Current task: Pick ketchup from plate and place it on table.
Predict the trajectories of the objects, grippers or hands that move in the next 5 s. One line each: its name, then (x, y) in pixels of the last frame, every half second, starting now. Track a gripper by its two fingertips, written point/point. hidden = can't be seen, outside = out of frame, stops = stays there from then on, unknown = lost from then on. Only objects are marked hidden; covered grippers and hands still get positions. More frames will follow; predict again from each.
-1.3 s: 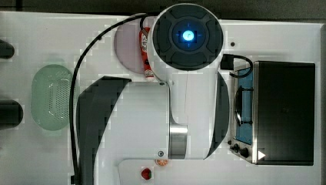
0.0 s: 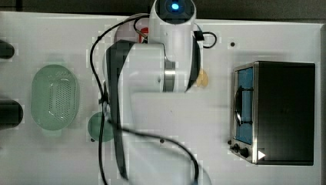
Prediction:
red ketchup bottle: (147, 53) (147, 53) (147, 53) hidden hidden hidden hidden hidden (177, 85) hidden hidden
gripper: (173, 73)/(150, 59) (171, 63)/(147, 56) (160, 48)/(138, 45) (156, 52)/(136, 50) (157, 53)/(139, 52) (154, 51)/(140, 49) (158, 51)/(143, 50) (164, 35)/(144, 30) (187, 66)/(168, 60) (185, 107)/(169, 101) (182, 117)/(163, 110)

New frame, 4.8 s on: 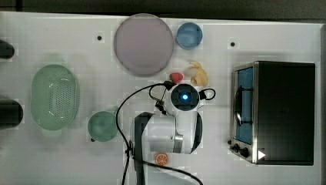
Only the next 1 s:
gripper: (181, 115)/(166, 109) (182, 115)/(162, 108) (192, 103)/(169, 89)

